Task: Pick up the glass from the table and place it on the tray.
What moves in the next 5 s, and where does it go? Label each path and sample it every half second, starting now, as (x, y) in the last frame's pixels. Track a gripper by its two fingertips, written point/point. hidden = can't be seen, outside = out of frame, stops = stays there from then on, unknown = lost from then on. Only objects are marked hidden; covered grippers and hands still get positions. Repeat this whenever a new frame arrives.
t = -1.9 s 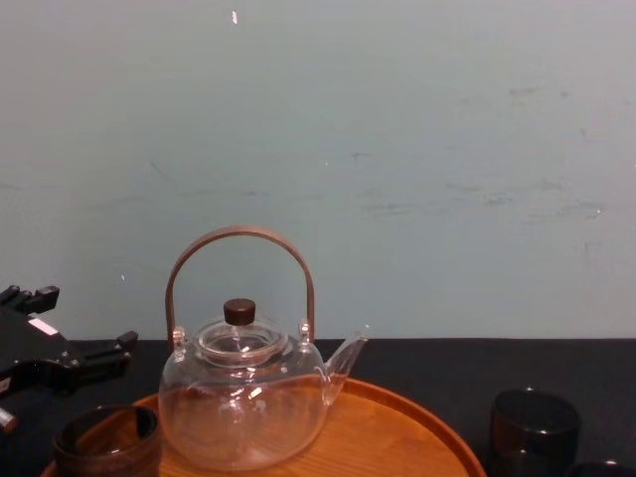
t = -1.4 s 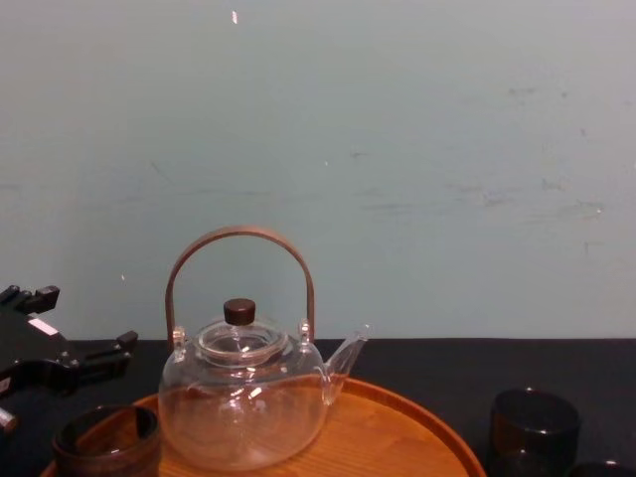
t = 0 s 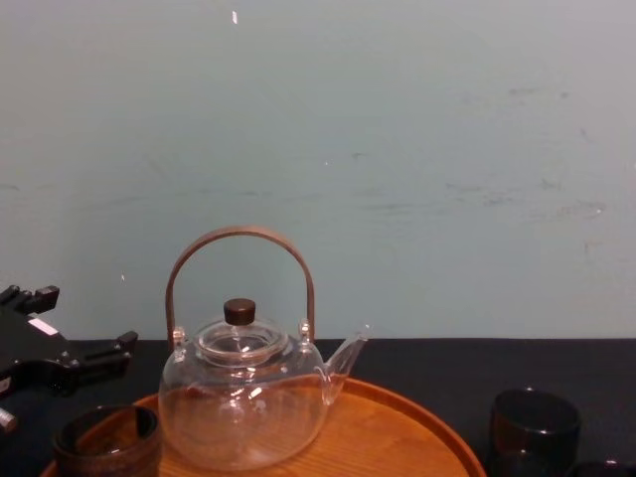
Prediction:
smoked glass cup: (604, 475) (605, 474) (605, 472) (606, 464) (575, 438) (503, 413) (437, 424) (394, 443) (380, 454) (378, 464) (378, 469)
right gripper: outside outside outside (594, 475)/(628, 443) (553, 443)/(595, 392) (476, 415)/(518, 364) (408, 432)/(448, 373) (364, 461)/(404, 396) (350, 474)/(390, 417) (349, 475)/(387, 436) (351, 475)/(388, 448)

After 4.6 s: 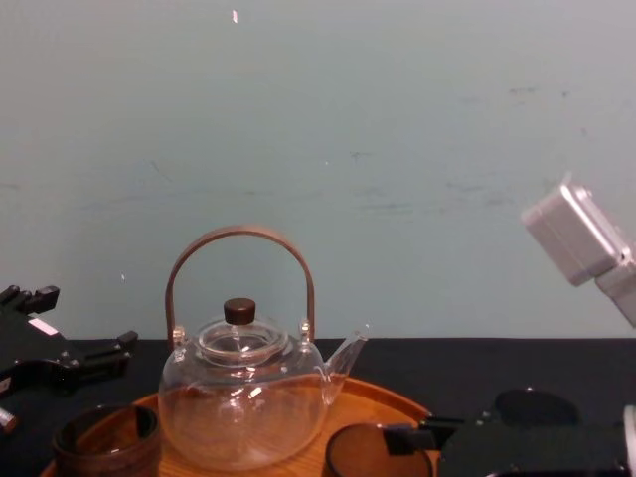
right gripper: (350, 475)/(388, 440) (351, 475)/(389, 450) (350, 475)/(388, 456) (350, 475)/(388, 462) (349, 475)/(389, 461) (348, 475)/(390, 460) (348, 475)/(392, 459) (410, 475)/(452, 457) (496, 475)/(536, 439) (584, 466)/(619, 409) (598, 448)/(634, 401)

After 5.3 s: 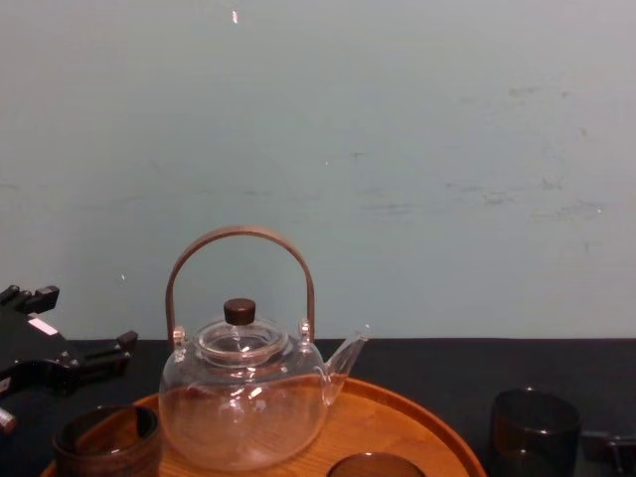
smoked glass cup: (535, 436) (534, 436) (532, 435) (531, 435) (530, 435) (527, 435) (527, 435) (527, 432) (528, 424) (523, 376) (492, 350)
right gripper: (584, 446)/(634, 402) (554, 441)/(611, 404) (524, 436)/(584, 398) (506, 437)/(562, 398) (495, 433)/(551, 397) (492, 443)/(547, 406) (494, 443)/(546, 408) (498, 438)/(547, 404) (502, 425)/(549, 392) (503, 376)/(547, 341) (470, 353)/(512, 314)

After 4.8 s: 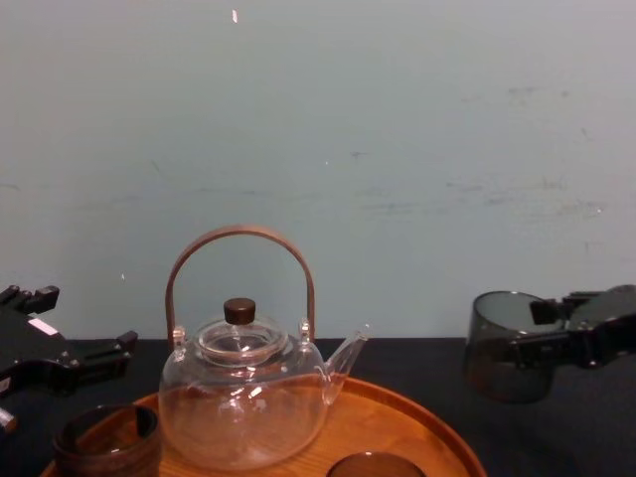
smoked glass cup: (512, 347) (462, 354) (434, 374) (411, 394) (407, 409) (406, 421) (406, 426) stops
right gripper: (492, 351)/(534, 312) (436, 357)/(480, 318) (410, 378)/(452, 338) (388, 399)/(429, 357) (385, 413)/(425, 374) (383, 426)/(422, 386) (382, 433)/(422, 391) (381, 437)/(422, 394) (381, 444)/(423, 397) (398, 445)/(439, 396) (426, 442)/(466, 391)

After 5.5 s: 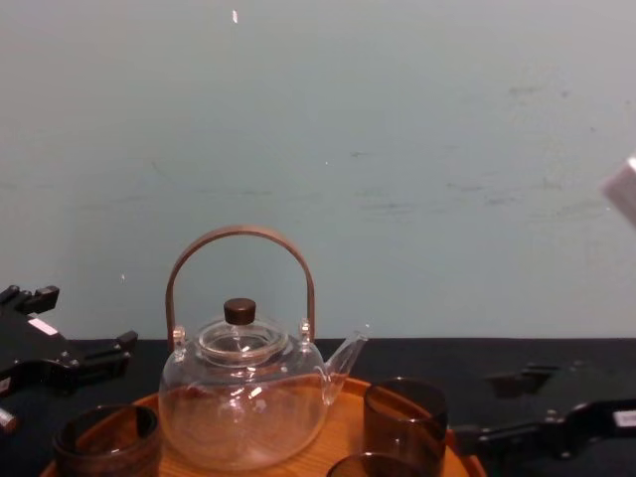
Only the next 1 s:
right gripper: (454, 439)/(493, 386) (534, 392)/(582, 347) (577, 361)/(629, 322)

